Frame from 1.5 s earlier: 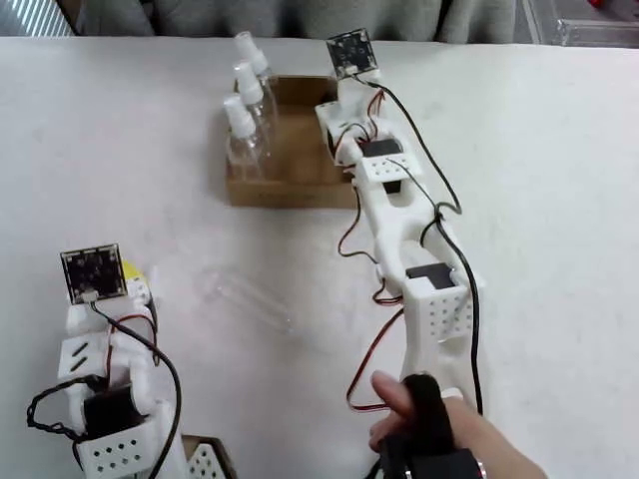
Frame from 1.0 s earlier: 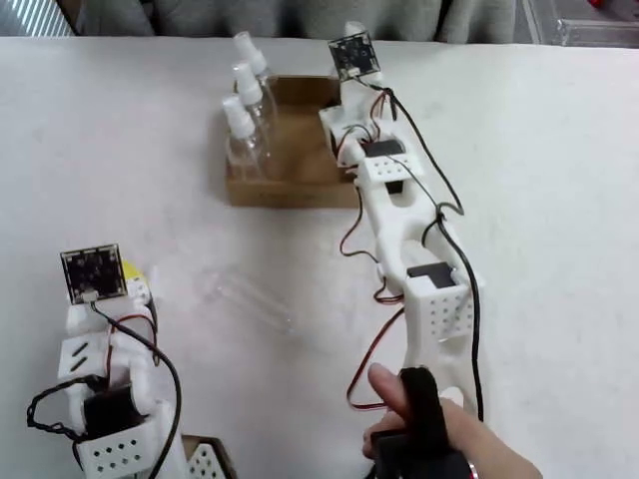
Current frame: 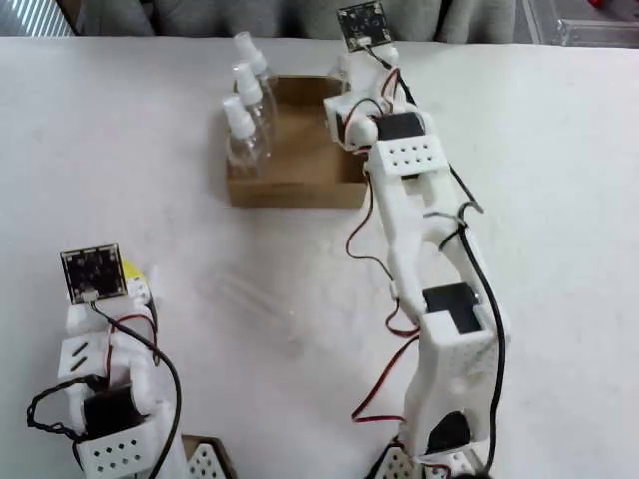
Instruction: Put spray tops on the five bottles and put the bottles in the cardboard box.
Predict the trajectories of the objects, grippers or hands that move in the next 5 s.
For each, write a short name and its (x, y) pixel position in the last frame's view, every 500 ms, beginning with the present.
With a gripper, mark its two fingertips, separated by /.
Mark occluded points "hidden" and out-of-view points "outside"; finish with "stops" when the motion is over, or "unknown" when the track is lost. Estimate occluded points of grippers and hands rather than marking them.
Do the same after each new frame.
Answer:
clear bottle without top: (251, 299) (251, 299) (251, 299) (251, 299) (251, 299) (251, 299) (251, 300) (252, 303) (236, 289) (197, 248) (181, 218)
right gripper: (332, 80)/(375, 72) (351, 146)/(390, 137) (370, 211)/(405, 202) (340, 284)/(371, 266) (277, 322)/(305, 297) (246, 323)/(271, 296) (241, 319)/(262, 292) (254, 319)/(271, 297) (303, 310)/(316, 293) (390, 306)/(396, 290) (430, 305)/(439, 292)

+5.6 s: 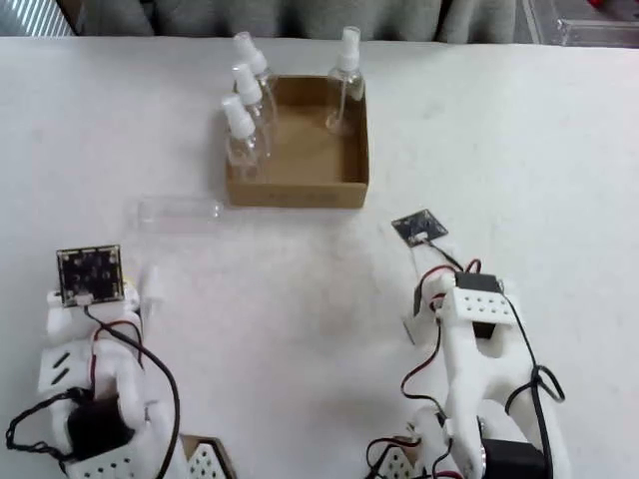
white spray top with tube: (148, 313) (148, 313) (148, 313) (148, 313) (148, 313) (148, 313) (147, 313) (160, 306) (226, 302) (320, 304) (357, 304)
left gripper: (118, 277)/(105, 277) (88, 236)/(74, 233) (104, 246)/(89, 245) (132, 269)/(116, 271) (157, 276)/(131, 277) (175, 282)/(140, 281) (172, 288)/(144, 285) (185, 281)/(164, 278) (250, 282)/(230, 277) (340, 294)/(321, 285) (326, 271)/(278, 254)

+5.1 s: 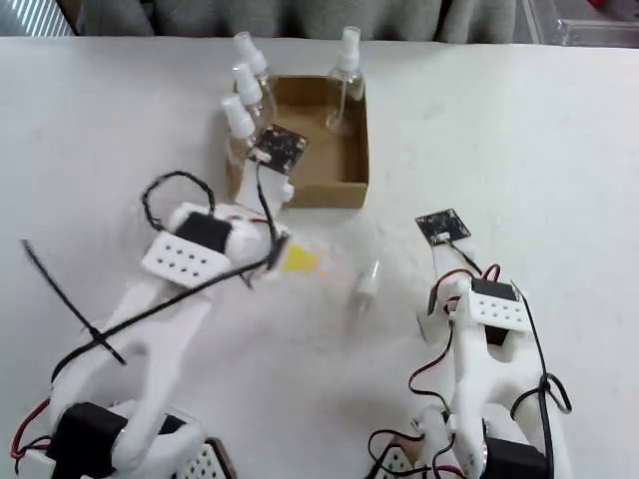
clear bottle without top: (181, 214) hidden (181, 214) (181, 214) (185, 232) (186, 248) (175, 248) (164, 248) (163, 262) (163, 264) (151, 266)
clear bottle with spray top: (245, 145) (245, 145) (245, 145) (245, 145) (245, 145) (245, 145) (245, 145) (246, 141) (248, 131) (242, 144) (243, 145)
clear bottle with spray top: (254, 112) (254, 112) (254, 112) (254, 112) (254, 112) (254, 112) (254, 112) (254, 109) (257, 99) (254, 108) (256, 110)
left gripper: (318, 264)/(263, 245) (197, 253)/(183, 236) (200, 237)/(190, 202) (200, 232)/(196, 194) (199, 251)/(195, 214) (197, 267)/(193, 230) (190, 269)/(184, 232) (185, 267)/(174, 233) (198, 267)/(165, 246) (204, 261)/(165, 245) (192, 253)/(149, 241)

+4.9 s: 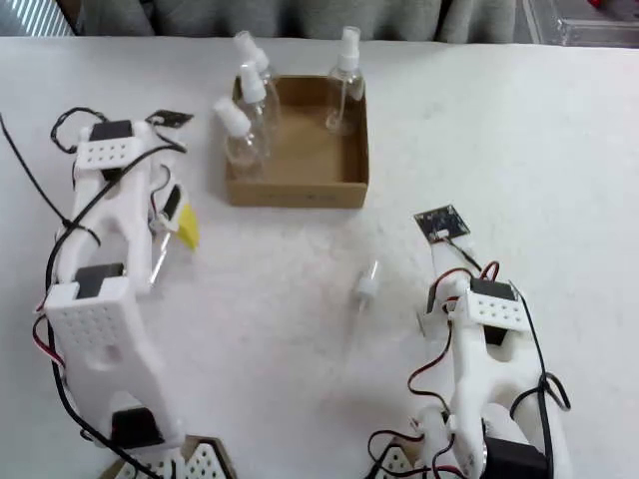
clear bottle without top: (152, 261) (147, 283) (175, 303) (172, 306) (167, 309) (158, 310) (155, 310) (154, 310) (151, 310) (169, 313) (203, 325)
left gripper: (193, 249)/(152, 237) (188, 266)/(140, 257) (212, 278)/(157, 273) (220, 271)/(150, 273) (221, 267)/(143, 274) (211, 270)/(136, 276) (203, 270)/(132, 276) (201, 281)/(134, 286) (189, 290)/(136, 286) (213, 291)/(160, 284) (265, 283)/(210, 274)

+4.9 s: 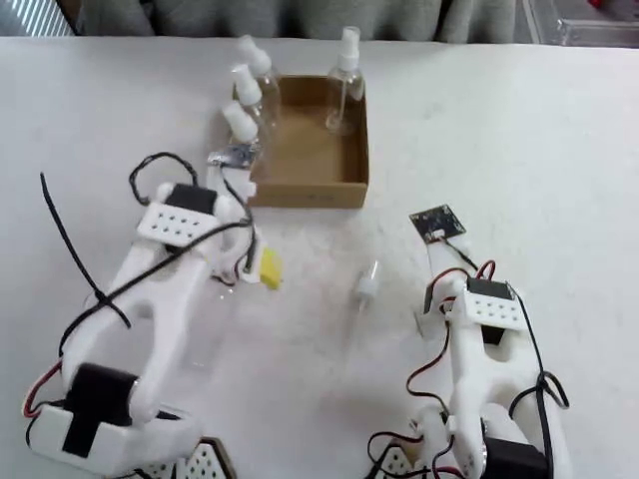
clear bottle without top: (208, 327) (184, 318) (183, 317) (186, 317) (210, 327) (265, 351) (304, 369) (315, 365) (314, 366) (312, 368) (310, 370)
white spray top with tube: (361, 303) (361, 303) (361, 303) (361, 303) (361, 303) (361, 303) (361, 303) (361, 303) (361, 303) (361, 303) (328, 303)
left gripper: (276, 289)/(226, 279) (222, 258)/(150, 254) (198, 274)/(142, 270) (182, 302)/(151, 297) (196, 324)/(182, 317) (243, 333)/(230, 325) (196, 314)/(184, 310) (180, 307)/(168, 305) (180, 306)/(167, 304) (180, 306)/(167, 304) (168, 303)/(155, 302)
right gripper: (434, 319)/(447, 314) (434, 319)/(447, 314) (434, 320)/(447, 315) (434, 321)/(447, 316) (434, 321)/(447, 316) (434, 321)/(447, 316) (434, 321)/(447, 316) (408, 289)/(431, 284) (386, 282)/(413, 278) (367, 284)/(394, 279) (324, 285)/(349, 280)

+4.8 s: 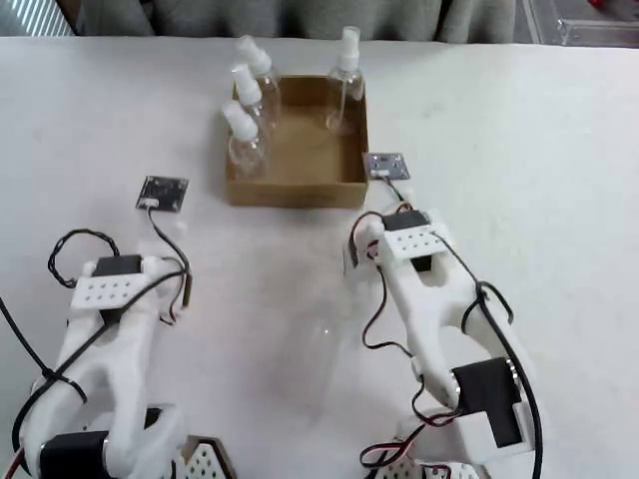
clear bottle without top: (310, 370) (310, 370) (310, 370) (310, 370) (310, 370) (310, 370) (310, 370) (317, 367) (352, 351) (404, 330) (420, 324)
white spray top with tube: (361, 303) (278, 303) (224, 307) (216, 315) stops
left gripper: (180, 306)/(167, 304) (151, 298)/(138, 299) (134, 293)/(121, 296) (134, 293)/(121, 296) (135, 293)/(122, 296) (136, 293)/(123, 296) (136, 292)/(123, 295) (136, 292)/(123, 295) (136, 292)/(123, 295) (147, 289)/(134, 291) (150, 289)/(137, 291)
right gripper: (355, 284)/(383, 280) (276, 286)/(299, 279) (252, 280)/(274, 270) (296, 273)/(325, 261) (289, 310)/(320, 298) (285, 341)/(318, 329) (297, 343)/(330, 334) (310, 344)/(338, 336) (336, 326)/(363, 319) (387, 302)/(413, 292) (402, 295)/(428, 285)

